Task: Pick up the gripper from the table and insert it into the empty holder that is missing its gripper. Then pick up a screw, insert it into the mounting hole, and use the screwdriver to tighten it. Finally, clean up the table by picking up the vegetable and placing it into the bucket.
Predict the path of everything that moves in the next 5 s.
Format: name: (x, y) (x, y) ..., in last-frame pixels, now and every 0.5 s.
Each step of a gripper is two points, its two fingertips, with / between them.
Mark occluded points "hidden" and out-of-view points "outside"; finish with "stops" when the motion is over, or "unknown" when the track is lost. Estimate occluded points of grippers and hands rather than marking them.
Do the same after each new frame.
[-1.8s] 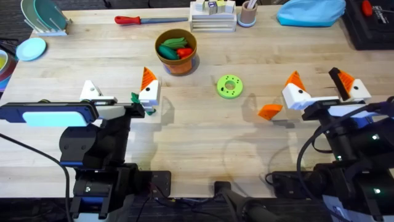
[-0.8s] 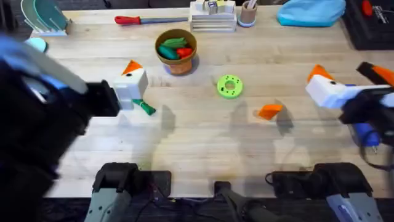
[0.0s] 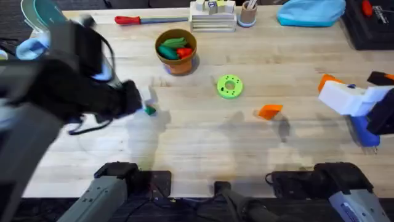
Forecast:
left gripper: (105, 84)/(150, 88) (117, 74)/(173, 79) (123, 61)/(191, 66) (136, 44)/(209, 62) (163, 52)/(224, 91) (171, 81)/(221, 120) (175, 85)/(222, 124) (178, 88)/(222, 127) stops
right gripper: (324, 75)/(371, 75) (324, 76)/(369, 76) (323, 76)/(369, 77) (323, 76)/(369, 77) (323, 76)/(369, 77) (323, 76)/(369, 77) (323, 76)/(369, 77) (322, 78)/(366, 79) (315, 85)/(355, 86) (278, 108)/(304, 99) (267, 117)/(288, 96)

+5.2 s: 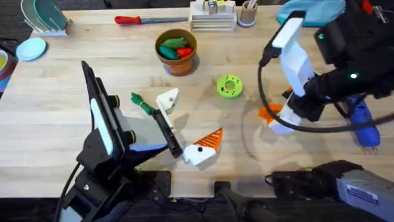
orange gripper finger with black pad: (270, 112) (270, 112) (270, 112) (270, 111) (270, 108) (271, 95) (261, 69) (218, 87) (198, 96) (193, 102) (189, 103)
right gripper: (266, 119)/(285, 94) (266, 118)/(282, 94) (265, 117)/(279, 94) (267, 115)/(277, 98) (270, 110)/(276, 101) (271, 97)/(277, 92) (262, 68)/(266, 73) (218, 85)/(220, 93) (202, 93)/(204, 101) (197, 98)/(200, 107) (194, 97)/(197, 106)

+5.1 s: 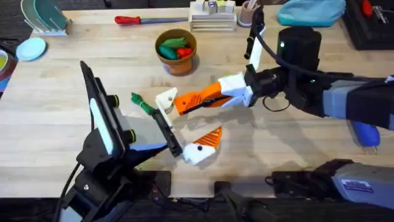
orange gripper finger with black pad: (189, 103) (184, 102) (180, 100) (178, 96) (173, 95) (175, 96) (181, 99) stops
left gripper: (177, 88)/(222, 126) (171, 85)/(218, 119) (168, 83)/(216, 115) (168, 83)/(216, 115) (167, 84)/(216, 113) (177, 87)/(217, 116) (197, 94)/(221, 123) (200, 96)/(222, 126) stops
right gripper: (194, 97)/(196, 106) (188, 96)/(191, 105) (184, 92)/(187, 101) (179, 88)/(183, 97) (171, 88)/(176, 96) (171, 85)/(178, 95) (173, 82)/(184, 93) (181, 70)/(189, 84) (194, 62)/(198, 77) (216, 33)/(226, 49) (227, 43)/(247, 47)

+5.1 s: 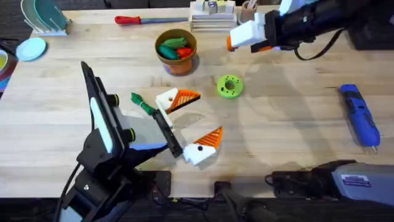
small black screw: (222, 89) (222, 89) (222, 89) (222, 89) hidden hidden hidden (221, 66) (208, 54) hidden hidden
right gripper: (228, 50)/(251, 49) (222, 72)/(242, 69) (217, 90)/(234, 85) (219, 91)/(229, 86) (221, 90)/(225, 87) (222, 83)/(226, 80) (223, 75)/(227, 73) (219, 64)/(223, 63) (195, 68)/(199, 67) (170, 104)/(174, 102) (171, 102)/(174, 100)

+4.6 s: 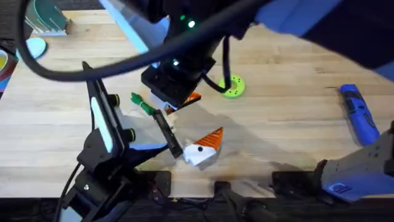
right gripper: (171, 104)/(174, 102) (171, 102)/(174, 99) (170, 100)/(174, 97) (170, 101)/(174, 98) (171, 102)/(174, 99) (170, 102)/(174, 99) (175, 95)/(182, 89) (183, 84)/(194, 75) (205, 74)/(221, 59) (249, 98)/(270, 77) (270, 140)/(293, 116)

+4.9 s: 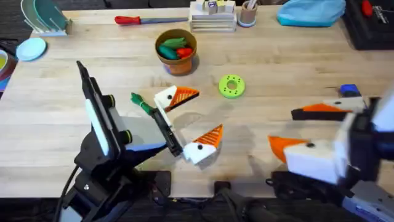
orange gripper finger with black pad: (181, 97) (191, 108) stops
small black screw: (170, 97) (177, 110) stops
left gripper: (199, 93)/(222, 124) (206, 103)/(211, 110) (207, 105)/(209, 107) stops
right gripper: (268, 136)/(292, 114) (278, 154)/(298, 124) (282, 147)/(306, 118) (293, 130)/(318, 106) (316, 108)/(335, 88) (342, 88)/(363, 77) (340, 98)/(366, 90) (338, 108)/(369, 102) (338, 106)/(368, 104) (338, 105)/(366, 105) (336, 104)/(362, 106)

